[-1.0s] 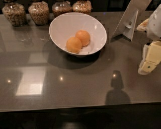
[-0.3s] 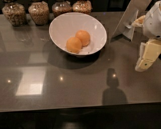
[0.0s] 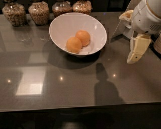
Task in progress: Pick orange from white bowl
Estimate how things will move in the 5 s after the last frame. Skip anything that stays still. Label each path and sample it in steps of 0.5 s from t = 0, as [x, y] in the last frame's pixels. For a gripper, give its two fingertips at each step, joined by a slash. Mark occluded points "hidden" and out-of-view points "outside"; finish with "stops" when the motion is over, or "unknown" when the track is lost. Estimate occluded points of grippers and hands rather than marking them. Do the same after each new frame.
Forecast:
orange: [74, 45] [74, 45] [74, 45] [74, 45] [74, 45] [74, 45] [74, 45] [74, 45] [74, 45] [73, 45] [70, 47]
robot gripper: [120, 18]/[129, 62] [103, 12]/[118, 54] [92, 9]/[112, 50] [82, 11]/[106, 49] [75, 19]/[97, 48] [68, 30]/[86, 47] [65, 35]/[83, 48] [64, 38]/[84, 51] [64, 40]/[84, 52] [65, 42]/[81, 52] [63, 43]/[79, 52]

